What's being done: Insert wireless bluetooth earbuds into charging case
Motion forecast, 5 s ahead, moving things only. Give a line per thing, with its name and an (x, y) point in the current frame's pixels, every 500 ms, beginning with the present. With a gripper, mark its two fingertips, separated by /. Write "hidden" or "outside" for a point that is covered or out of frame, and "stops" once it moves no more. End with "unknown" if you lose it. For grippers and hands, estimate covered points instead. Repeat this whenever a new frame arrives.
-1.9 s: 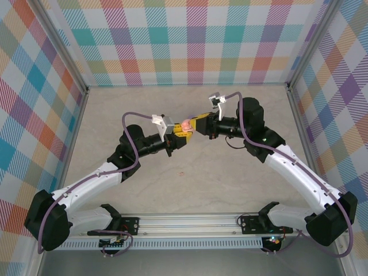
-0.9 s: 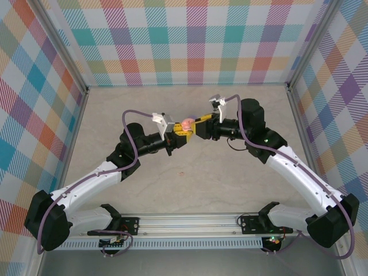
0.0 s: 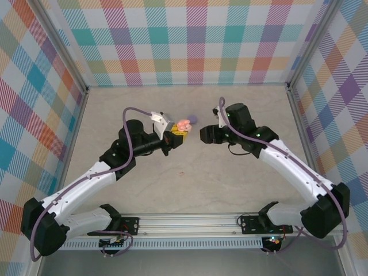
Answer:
pink round charging case: (184, 125) (177, 127) (171, 128) stops
small pink earbud: (182, 174) (182, 174) (182, 174) hidden hidden hidden hidden (200, 165) hidden hidden hidden
small pink earbud: (188, 126) (181, 128) (175, 129) stops
robot's left gripper: (184, 130)/(187, 133) (177, 131)/(179, 134) (172, 132)/(175, 136) stops
robot's right gripper: (202, 132)/(213, 130) (191, 153)/(201, 152) (183, 171)/(189, 170) (180, 172)/(186, 170) (181, 173)/(186, 171) (184, 170)/(187, 169) (199, 165)/(201, 164) (198, 163)/(205, 161) (197, 166)/(200, 165) (201, 168)/(202, 167) (203, 165)/(204, 165)

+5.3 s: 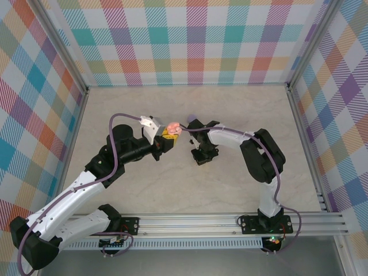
robot's right gripper: (203, 162)/(204, 161) (201, 162)/(203, 161) (197, 158)/(199, 157) (194, 152)/(201, 150) (190, 155)/(197, 154) (190, 157)/(195, 156) (191, 158)/(196, 157) (192, 157)/(196, 156) (195, 156)/(198, 155) (197, 142)/(200, 141) (196, 127)/(199, 126)

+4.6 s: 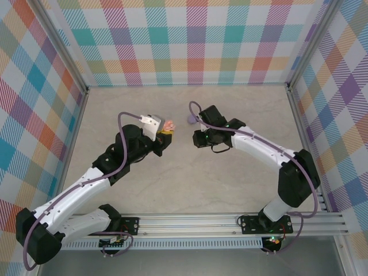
pink round charging case: (168, 126) (173, 133) (176, 134) (180, 133) (181, 132) (181, 131) (181, 131) (181, 130) (183, 129) stops
small pink earbud: (172, 126) (176, 133) (180, 135) (183, 134) (184, 133) (184, 133) (184, 132) (184, 131) hidden hidden hidden
robot's left gripper: (169, 130)/(172, 132) (171, 133)/(174, 136) (179, 137)/(181, 140) (184, 136)/(186, 139) (186, 134)/(188, 138) (186, 134)/(188, 138) (186, 134)/(188, 138) (185, 133)/(187, 137) stops
robot's right gripper: (197, 139)/(200, 139) (195, 124)/(198, 123) (187, 122)/(189, 121) (184, 125)/(185, 123) (183, 125)/(185, 123) (184, 124)/(186, 122) (185, 124)/(187, 122) (185, 124)/(187, 122) (185, 125)/(187, 123) (184, 129)/(188, 125) (183, 130)/(190, 123)

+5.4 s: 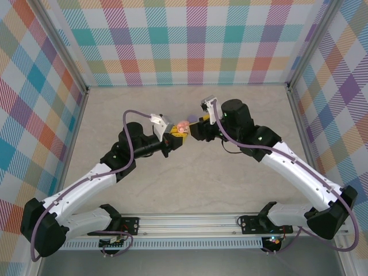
pink round charging case: (183, 127) (186, 131) (190, 135) (192, 137) (194, 129) (193, 129) (193, 132) stops
small pink earbud: (185, 125) (188, 130) (191, 134) hidden hidden hidden hidden hidden hidden hidden hidden
small pink earbud: (186, 128) (189, 132) (193, 137) hidden hidden hidden hidden hidden hidden hidden hidden
robot's left gripper: (184, 131)/(186, 134) (188, 137)/(190, 141) (192, 140)/(193, 144) (193, 140)/(194, 144) (192, 130)/(194, 132) (191, 135)/(194, 135) (191, 137)/(194, 136) (193, 136)/(195, 136) (188, 135)/(199, 134) (170, 134)/(183, 135) (144, 134)/(161, 137)
robot's right gripper: (192, 123)/(202, 117) (204, 123)/(209, 121) (196, 128)/(199, 126) (195, 128)/(198, 126) (210, 123)/(214, 122) (216, 124)/(221, 123) (216, 126)/(222, 125) (217, 126)/(222, 125) (217, 127)/(223, 126) (229, 131)/(237, 130) (249, 137)/(259, 138)

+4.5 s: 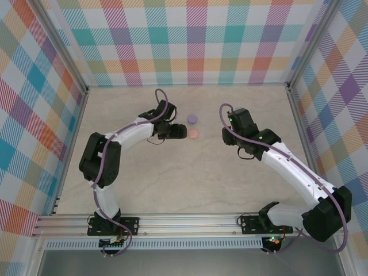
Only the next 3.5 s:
robot's left gripper: (170, 134)/(184, 135) (144, 134)/(161, 137) (117, 140)/(136, 140) (116, 144)/(135, 144) (119, 139)/(137, 139) (117, 136)/(135, 136) (120, 134)/(139, 134) (120, 134)/(139, 135)
robot's right gripper: (229, 130)/(236, 130) (249, 137)/(259, 138) (262, 141)/(273, 144) (256, 141)/(268, 144) (253, 136)/(265, 137) (254, 133)/(266, 135) (248, 134)/(263, 135) (245, 132)/(263, 132)

